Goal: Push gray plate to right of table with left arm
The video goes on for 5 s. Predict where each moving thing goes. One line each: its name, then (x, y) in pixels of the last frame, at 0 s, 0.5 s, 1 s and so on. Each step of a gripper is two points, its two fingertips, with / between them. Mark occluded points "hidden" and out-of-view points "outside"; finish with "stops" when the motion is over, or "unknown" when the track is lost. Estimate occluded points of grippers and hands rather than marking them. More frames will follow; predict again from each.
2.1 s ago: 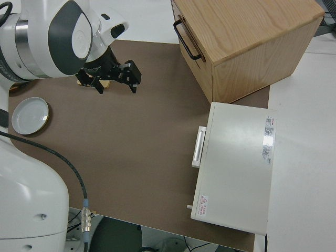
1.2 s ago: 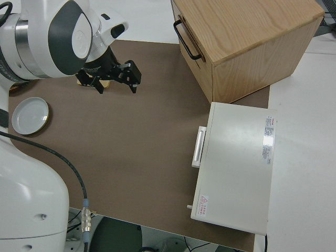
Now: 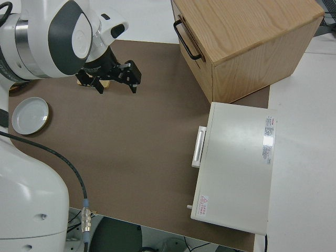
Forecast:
gray plate: (30, 115) (30, 115) (30, 115) (30, 115) (30, 115) (30, 115) (31, 115) (31, 115) (32, 115) (35, 115) (42, 116)
left gripper: outside outside outside outside (18, 111)/(1, 115) (21, 115)/(3, 120) (20, 117)/(7, 121) (18, 119)/(11, 121) (18, 120)/(15, 121) (21, 120)/(18, 121) (27, 122)/(25, 123)

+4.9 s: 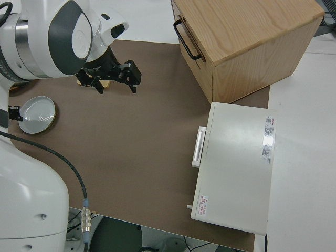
gray plate: (37, 115) (55, 119) (76, 122) (98, 124) (115, 126) (122, 129) (129, 132) (134, 134) stops
left gripper: (23, 120)/(20, 121) (41, 126)/(39, 126) (61, 129)/(59, 130) (82, 132)/(80, 133) (100, 135)/(97, 136) (107, 138)/(104, 140) (115, 141)/(111, 143) (121, 141)/(112, 145) (118, 135)/(98, 142) (83, 117)/(60, 122) outside

